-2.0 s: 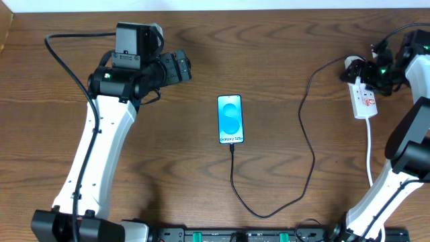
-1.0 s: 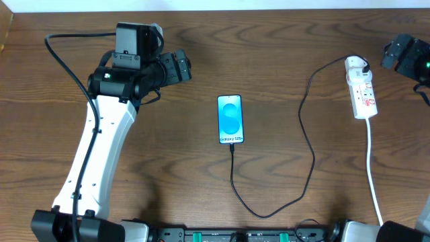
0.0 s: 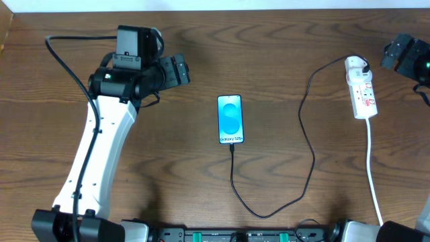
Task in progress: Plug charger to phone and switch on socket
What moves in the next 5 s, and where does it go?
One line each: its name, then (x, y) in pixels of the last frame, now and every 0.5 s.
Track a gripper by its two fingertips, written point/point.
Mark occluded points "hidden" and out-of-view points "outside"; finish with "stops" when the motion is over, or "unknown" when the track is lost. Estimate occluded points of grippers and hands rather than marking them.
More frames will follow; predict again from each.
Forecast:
robot's left gripper: (156, 76)/(187, 69) (151, 107)/(182, 100) (140, 129)/(171, 125) (130, 118)/(166, 122) (132, 127)/(167, 131) (132, 135)/(166, 138) (131, 135)/(165, 138) (119, 137)/(153, 135) stops
robot's right gripper: (386, 47)/(424, 64) (386, 48)/(424, 64) (386, 48)/(424, 64) (386, 48)/(424, 64) (386, 48)/(424, 65) (386, 48)/(424, 65) (386, 48)/(424, 65) (386, 48)/(424, 65) (386, 48)/(424, 65) (386, 48)/(424, 65) (398, 49)/outside

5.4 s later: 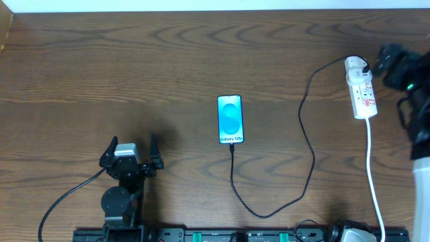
robot's right gripper: (382, 48)/(424, 62) (344, 100)/(379, 108) (336, 130)/(371, 136) (343, 132)/(381, 139) (342, 133)/(381, 138) (326, 134)/(366, 134) stops

